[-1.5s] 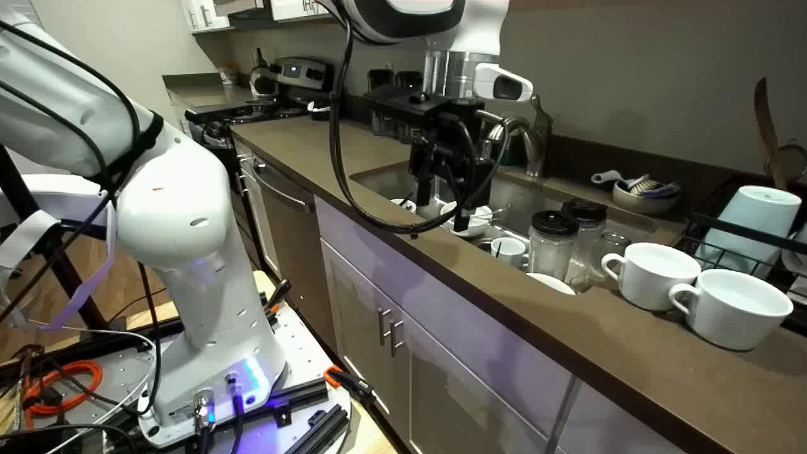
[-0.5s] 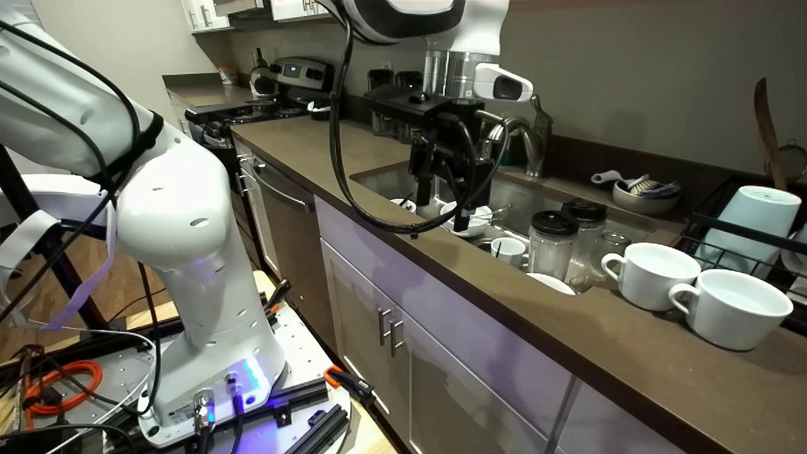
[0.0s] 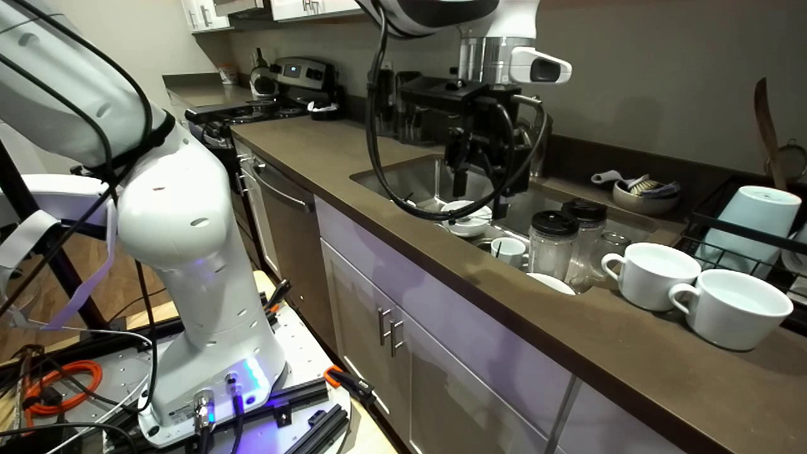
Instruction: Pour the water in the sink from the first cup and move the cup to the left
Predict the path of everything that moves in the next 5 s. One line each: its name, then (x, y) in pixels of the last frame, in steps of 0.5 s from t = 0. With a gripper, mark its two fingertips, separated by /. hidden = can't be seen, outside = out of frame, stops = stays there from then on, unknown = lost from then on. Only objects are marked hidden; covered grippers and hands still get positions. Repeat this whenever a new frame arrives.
gripper: (497, 218)/(461, 198) (518, 236)/(496, 211) (523, 235)/(504, 208) (538, 238)/(526, 212) (561, 261)/(554, 235) (579, 266)/(572, 240) (609, 269)/(602, 241) (604, 272)/(596, 242) (610, 281)/(602, 250) (610, 283)/(602, 252) (609, 287)/(604, 264)

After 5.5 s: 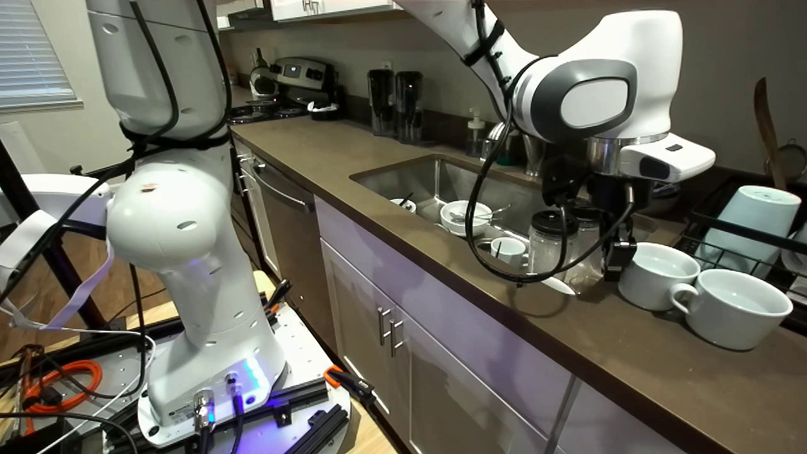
white cup: (654, 276) (657, 277) (660, 277) (658, 277) (654, 277) (623, 252) (592, 227) (560, 203) (528, 197) (501, 194) (497, 197)
gripper: (611, 281)/(610, 274) (621, 288)/(616, 271) (619, 284)/(617, 279) (619, 284)/(617, 279) (614, 286)/(612, 280) (595, 275)/(593, 270) (568, 240)/(566, 236) (530, 214)/(527, 211) (498, 209)/(494, 207) (482, 205)/(477, 202) (480, 209)/(475, 207)

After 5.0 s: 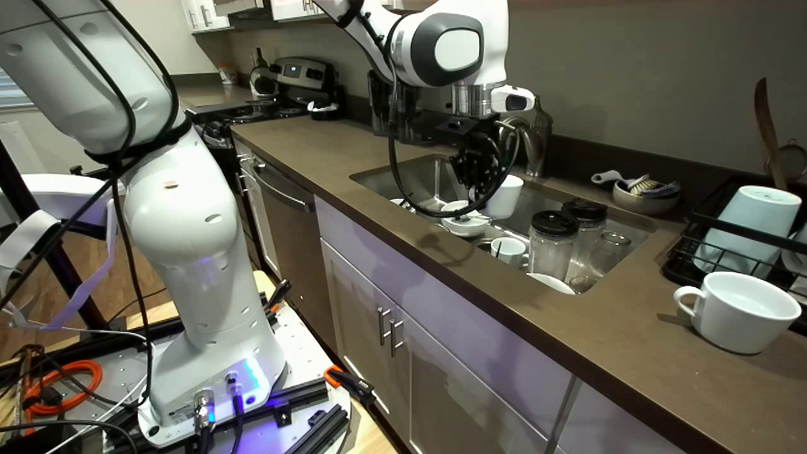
white cup: (497, 197) (485, 187) (484, 174) (487, 174) (491, 175) (483, 173) (468, 174) (492, 168) (507, 161) (504, 156) (499, 155)
gripper: (480, 209)/(475, 207) (474, 202)/(468, 201) (483, 189)/(476, 189) (486, 191)/(479, 191) (497, 185)/(490, 187) (486, 176)/(479, 179) (474, 170)/(467, 173) (503, 158)/(498, 163) (522, 146)/(517, 151) (513, 139)/(507, 145) (504, 139)/(499, 145)

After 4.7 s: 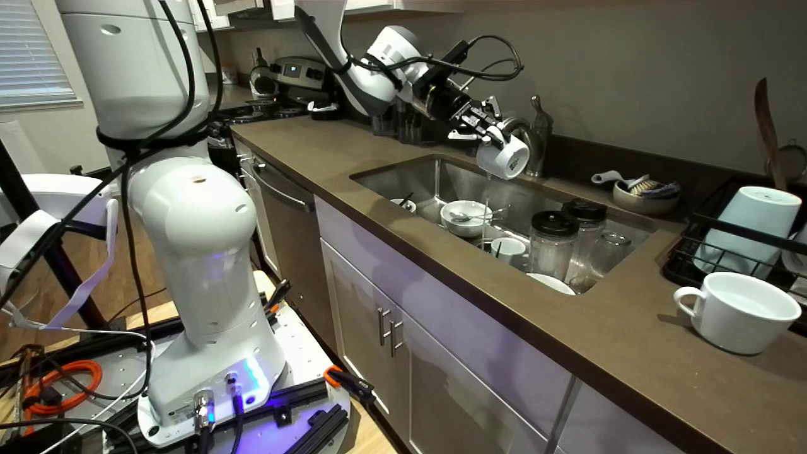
white cup: (502, 155) (497, 155) (494, 154) (494, 151) (493, 148) (488, 161) (477, 167) (464, 171) (444, 170) (426, 162) (402, 153)
gripper: (510, 138)/(505, 143) (501, 139)/(496, 145) (498, 136)/(493, 141) (495, 132)/(491, 138) (495, 128)/(490, 135) (493, 142)/(488, 148) (485, 162)/(480, 167) (473, 162)/(468, 167) (455, 163)/(450, 167) (439, 162)/(435, 165) (414, 154)/(409, 157)

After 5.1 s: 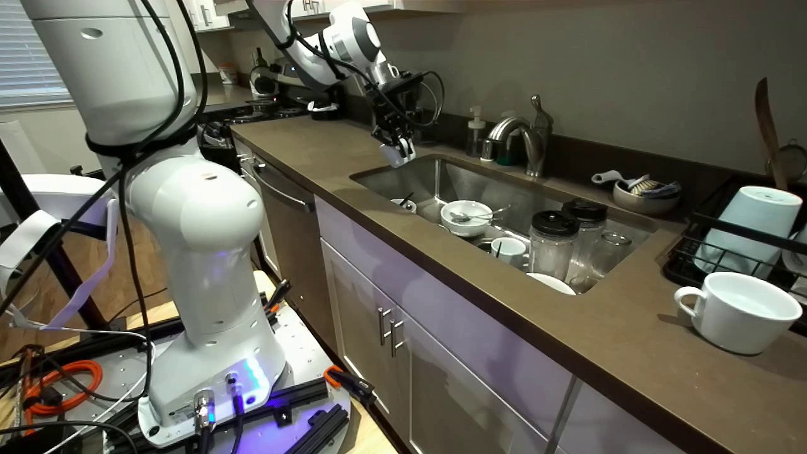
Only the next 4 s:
white cup: (398, 151) (380, 149) (368, 150) stops
gripper: (410, 153)/(406, 156) (388, 150)/(384, 152) (379, 154)/(375, 156) (374, 155)/(370, 156) (374, 155)/(369, 156) (374, 159)/(370, 160) (378, 157)/(368, 159) (384, 151)/(363, 156) (391, 146)/(366, 152)

